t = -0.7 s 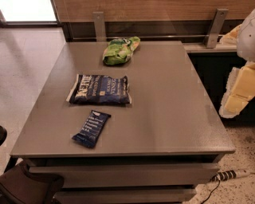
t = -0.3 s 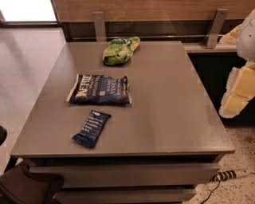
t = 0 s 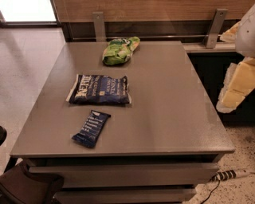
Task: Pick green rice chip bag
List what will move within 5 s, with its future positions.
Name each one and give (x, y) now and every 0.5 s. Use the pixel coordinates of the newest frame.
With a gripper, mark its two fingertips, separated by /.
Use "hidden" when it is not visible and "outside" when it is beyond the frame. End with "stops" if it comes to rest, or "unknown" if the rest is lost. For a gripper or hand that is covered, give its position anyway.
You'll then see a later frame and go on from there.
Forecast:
robot gripper: (223, 110)/(222, 38) (192, 85)/(197, 47) (164, 62)/(175, 40) (146, 46)/(161, 29) (145, 45)/(160, 28) (133, 44)/(147, 29) (127, 42)/(141, 29) (116, 43)/(132, 31) (106, 48)/(124, 36) (99, 54)/(118, 42) (99, 55)/(115, 44)

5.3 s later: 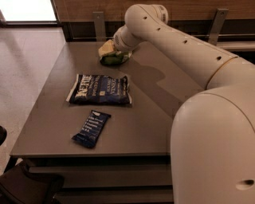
green rice chip bag: (118, 51) (117, 51) (117, 51) (117, 51) (117, 51) (117, 51) (116, 50) (115, 48) (114, 47) (110, 40) (109, 29)
robot gripper: (100, 55)/(114, 45) (103, 55)/(110, 47) (103, 55)/(109, 48) (103, 55)/(109, 49) (103, 55)/(109, 49) (103, 55)/(109, 49) (103, 53)/(109, 47) (103, 51)/(108, 46) (103, 49)/(108, 44) (99, 43)/(104, 37) (99, 33)/(104, 27)

